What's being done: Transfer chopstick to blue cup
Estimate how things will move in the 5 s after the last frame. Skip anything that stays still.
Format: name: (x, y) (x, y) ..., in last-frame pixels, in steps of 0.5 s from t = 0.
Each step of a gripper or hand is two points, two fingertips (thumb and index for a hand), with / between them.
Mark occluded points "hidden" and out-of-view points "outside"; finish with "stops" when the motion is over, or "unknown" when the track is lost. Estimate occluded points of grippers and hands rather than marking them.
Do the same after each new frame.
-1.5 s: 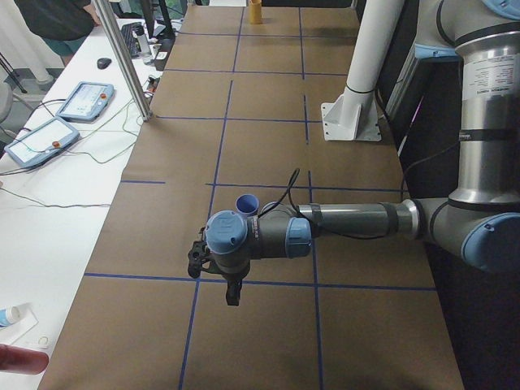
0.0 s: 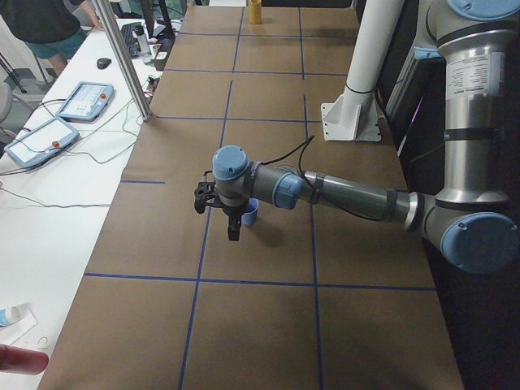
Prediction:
blue cup: (248, 210) (248, 210) (248, 210) (247, 204) (246, 177) (250, 152) (255, 127) (258, 110) stops
robot's left gripper: (236, 236)/(239, 211) (241, 229)/(243, 206) (246, 225)/(247, 205) (247, 221)/(248, 212) (244, 179)/(244, 178) (247, 124)/(246, 124) (257, 113)/(256, 112) (260, 113)/(260, 112) (258, 114)/(258, 104) (243, 107)/(243, 92) (227, 125)/(231, 109)

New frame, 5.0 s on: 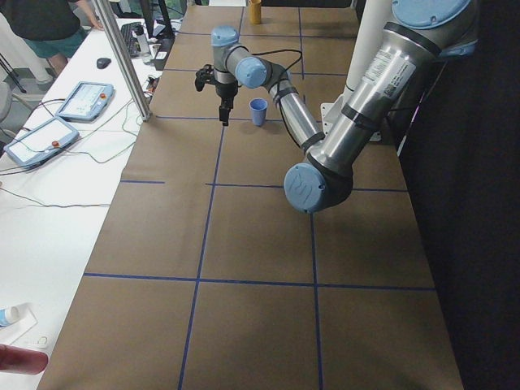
pink chopstick: hidden hidden hidden hidden hidden hidden hidden hidden hidden (228, 28) (235, 43)
person's hand: (102, 26)/(103, 31) (102, 26)/(103, 31) (102, 26)/(103, 31) (102, 26)/(103, 31) (102, 26)/(103, 31) (102, 26)/(103, 31) (101, 26)/(103, 31) (100, 25)/(103, 30) (97, 28)/(99, 33) (83, 40)/(82, 48) (76, 48)/(73, 56)
robot's left gripper: (226, 126)/(231, 110) (214, 147)/(223, 131) (212, 148)/(222, 132) (212, 148)/(221, 131) (212, 148)/(221, 131) (212, 146)/(221, 129) (214, 144)/(222, 128) (216, 149)/(224, 132) (206, 167)/(218, 150) (191, 201)/(207, 182) (188, 220)/(204, 200)
robot's right gripper: outside outside outside outside outside outside outside outside outside outside (224, 32)/(224, 31)

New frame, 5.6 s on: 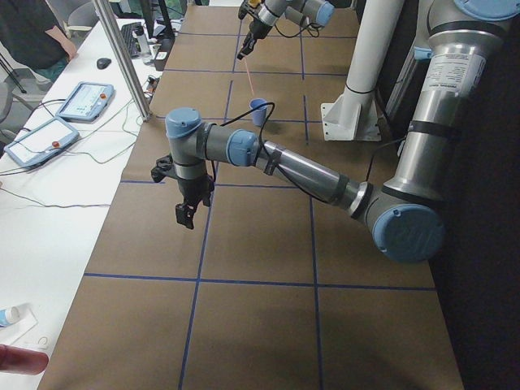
pink chopstick: (249, 76) (254, 84) (257, 90) (254, 95) (252, 99) stops
person's hand: (75, 52)/(71, 60) (76, 51)/(73, 59) (77, 50)/(74, 58) (77, 50)/(74, 57) (77, 50)/(73, 57) (77, 50)/(73, 57) (76, 50)/(72, 58) (75, 50)/(71, 57) (73, 50)/(69, 57) (60, 48)/(56, 55) (46, 46)/(41, 53)
robot's left gripper: (191, 227)/(207, 207) (193, 231)/(208, 210) (193, 231)/(208, 210) (193, 231)/(208, 210) (199, 249)/(211, 224) (219, 272)/(229, 244) (222, 275)/(232, 248) (222, 276)/(232, 249) (222, 280)/(232, 252) stops
robot's right gripper: (238, 57)/(238, 56) (247, 69)/(247, 68) (248, 74)/(249, 71) (249, 71)/(251, 60) (240, 41)/(243, 32) (238, 8)/(237, 0) (250, 5)/outside (256, 7)/(257, 1) (258, 3)/outside stops

